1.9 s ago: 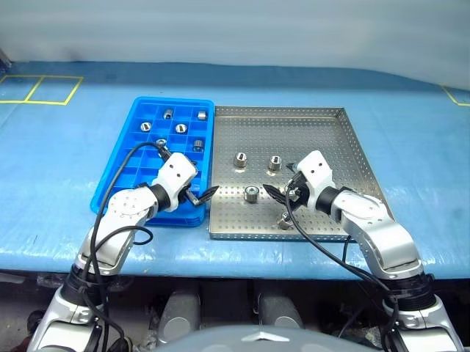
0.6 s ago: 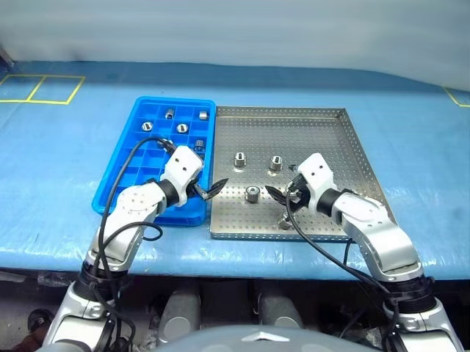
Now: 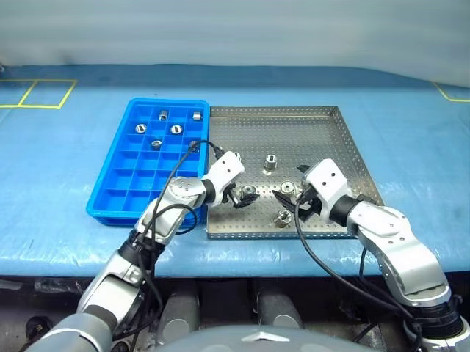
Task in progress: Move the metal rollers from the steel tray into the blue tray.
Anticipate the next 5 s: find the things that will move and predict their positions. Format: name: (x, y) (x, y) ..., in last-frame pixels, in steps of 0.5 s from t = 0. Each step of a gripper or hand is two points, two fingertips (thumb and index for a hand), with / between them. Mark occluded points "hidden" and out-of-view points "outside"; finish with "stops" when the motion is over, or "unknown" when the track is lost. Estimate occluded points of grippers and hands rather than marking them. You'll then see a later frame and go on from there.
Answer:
metal roller: (248, 193) (240, 177) (169, 144) hidden (142, 159) (126, 166) (123, 166) (123, 166) hidden hidden hidden
metal roller: (236, 158) hidden (239, 159) (243, 160) (244, 160) (231, 159) (231, 159) (224, 140) (178, 142) (143, 159) hidden
metal roller: (270, 162) (267, 161) (273, 162) (279, 164) (281, 164) (267, 161) (264, 161) (264, 161) (271, 162) (276, 164) (277, 164)
left gripper: (241, 175)/(260, 195) (238, 170)/(252, 180) (167, 143)/(181, 148) (136, 146)/(150, 148) (158, 127)/(187, 127) (220, 144)/(249, 146) (225, 158)/(242, 162) (221, 137)/(236, 142) (175, 139)/(191, 146) (133, 160)/(153, 167) (118, 171)/(144, 177)
right gripper: (272, 190)/(297, 167) (267, 194)/(291, 171) (253, 195)/(275, 173) (250, 193)/(272, 171) (255, 189)/(278, 172) (263, 189)/(289, 169) (267, 183)/(295, 164) (260, 186)/(286, 166) (242, 191)/(265, 168) (229, 195)/(250, 170) (232, 192)/(254, 167)

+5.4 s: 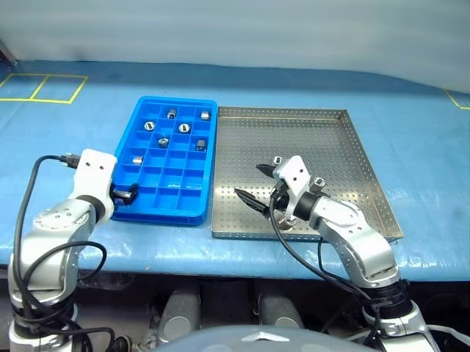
metal roller: (137, 160) (136, 161) (115, 171) (103, 177) (101, 177) hidden hidden hidden hidden hidden (149, 156)
metal roller: hidden hidden (104, 212) (93, 220) (90, 221) hidden hidden hidden hidden hidden hidden
metal roller: (278, 164) (276, 163) (259, 160) (248, 155) (227, 144) hidden hidden hidden hidden hidden (160, 177)
metal roller: hidden hidden (276, 186) (266, 183) (264, 183) hidden hidden hidden (245, 157) (223, 156) (189, 154)
metal roller: (288, 221) (287, 220) (273, 216) (265, 213) (264, 215) (274, 218) (284, 221) (285, 220) (284, 219) hidden hidden
metal roller: (317, 185) (316, 184) (297, 177) (287, 173) (287, 174) (301, 179) (316, 184) hidden hidden hidden (327, 191)
left gripper: (107, 179)/(137, 184) (213, 136)/(240, 150) (247, 152)/(265, 162) (245, 152)/(257, 158) (222, 140)/(235, 146) (186, 147)/(208, 152) (151, 154)/(180, 158) (167, 147)/(195, 156) (166, 150)/(194, 160) (159, 162)/(187, 172) (147, 179)/(178, 189)
right gripper: (234, 189)/(256, 166) (256, 195)/(279, 171) (268, 199)/(295, 176) (266, 198)/(293, 177) (259, 197)/(283, 179) (253, 197)/(277, 176) (248, 196)/(271, 174) (253, 181)/(271, 169) (242, 167)/(255, 156) (215, 160)/(227, 149) (180, 159)/(194, 147)

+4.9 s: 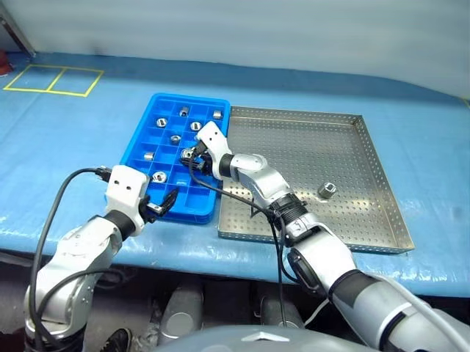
metal roller: (148, 156) (153, 155) (147, 157) (137, 161) (135, 161) (135, 161) (135, 161) (136, 161) (137, 161) hidden (138, 160)
metal roller: (159, 177) hidden hidden (148, 182) (147, 182) (146, 182) (147, 182) hidden hidden hidden (150, 181)
metal roller: (188, 155) (190, 158) hidden hidden hidden hidden hidden (176, 163) stops
metal roller: hidden hidden hidden (286, 221) (271, 205) (247, 179) (229, 165) (222, 163) (222, 162) (227, 156) (185, 174)
metal roller: (327, 191) (332, 193) hidden hidden hidden (316, 183) stops
left gripper: (147, 179)/(178, 188) (167, 172)/(197, 184) (186, 169)/(212, 183) (203, 168)/(226, 183) (201, 166)/(224, 181) (192, 163)/(214, 177) (181, 160)/(205, 173) (174, 162)/(199, 174) (173, 163)/(198, 175) (170, 161)/(195, 173) (146, 166)/(170, 177)
right gripper: (180, 160)/(194, 147) (199, 154)/(219, 138) (234, 179)/(254, 163) (271, 211)/(290, 198) (272, 213)/(289, 201) (265, 207)/(282, 195) (243, 180)/(262, 169) (220, 164)/(239, 150) (218, 167)/(234, 156) (221, 157)/(235, 151) (177, 179)/(192, 168)
human hand: outside (455, 204)/(438, 197) (388, 202)/(374, 197) (304, 199)/(294, 198) (301, 190)/(288, 193) (320, 159)/(313, 159) (408, 195)/(402, 186) (464, 250)/(455, 231) (463, 255)/(455, 232) stops

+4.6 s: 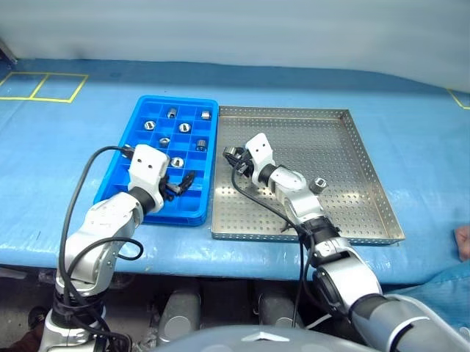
metal roller: (177, 162) (177, 162) (183, 161) (187, 160) hidden hidden hidden hidden hidden (279, 157) (319, 186)
metal roller: (230, 153) (173, 180) (175, 192) (175, 199) hidden hidden hidden hidden hidden hidden (166, 203)
metal roller: (318, 186) (317, 186) (324, 189) (328, 191) hidden (309, 186) (291, 197) (273, 208) (270, 209) (272, 209) (231, 183)
left gripper: (168, 160)/(194, 172) (140, 167)/(164, 178) (151, 165)/(175, 177) (180, 165)/(203, 179) (214, 168)/(235, 184) (214, 169)/(234, 185) (210, 168)/(230, 184) (206, 168)/(226, 183) (206, 170)/(226, 185) (208, 172)/(228, 188) (166, 167)/(190, 177)
right gripper: (223, 154)/(238, 148) (165, 186)/(181, 173) (185, 173)/(202, 157) (234, 172)/(254, 158) (294, 180)/(318, 174) (300, 179)/(323, 174) (296, 180)/(319, 174) (292, 180)/(315, 173) (274, 190)/(295, 182) (258, 205)/(278, 198) (220, 183)/(235, 173)
human hand: (463, 259)/(456, 234) (461, 258)/(455, 234) (456, 252)/(446, 236) (403, 197)/(393, 191) (320, 139)/(314, 139) (302, 168)/(295, 166) (261, 152)/(254, 150) (219, 135)/(214, 134) (224, 142)/(218, 139) (283, 157)/(274, 153) (400, 224)/(390, 214)

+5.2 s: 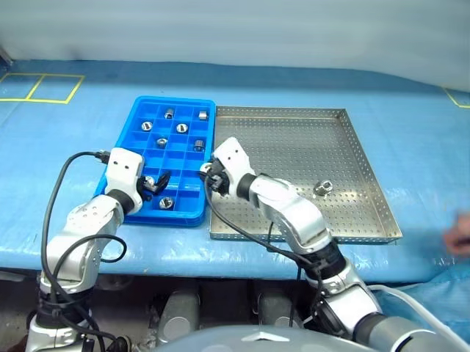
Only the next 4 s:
metal roller: hidden (142, 158) (140, 159) (132, 162) (128, 164) (123, 166) (135, 162) (148, 157) (154, 155)
metal roller: hidden hidden (126, 197) (119, 201) (115, 204) (110, 208) hidden hidden hidden
metal roller: (148, 182) (153, 180) (152, 180) (145, 183) (141, 185) (136, 187) (147, 182) (159, 178) (164, 176)
metal roller: (323, 188) (329, 191) hidden hidden hidden hidden hidden (190, 158) (192, 158)
metal roller: (166, 203) (171, 201) hidden hidden hidden hidden hidden (181, 199) (181, 199)
metal roller: (206, 170) hidden hidden hidden hidden hidden hidden (205, 182) (206, 182)
left gripper: (143, 164)/(170, 172) (144, 173)/(171, 180) (209, 152)/(232, 164) (245, 151)/(265, 168) (252, 160)/(271, 178) (249, 163)/(267, 182) (207, 163)/(230, 178) (166, 164)/(192, 173) (156, 162)/(184, 170)
right gripper: (198, 173)/(212, 163) (187, 177)/(203, 165) (256, 165)/(277, 156) (282, 172)/(304, 164) (293, 177)/(314, 171) (300, 175)/(317, 170) (253, 159)/(273, 151) (206, 143)/(228, 131) (198, 128)/(219, 117)
human hand: (455, 252)/(446, 241) (466, 279)/(457, 264) outside outside outside outside outside outside outside

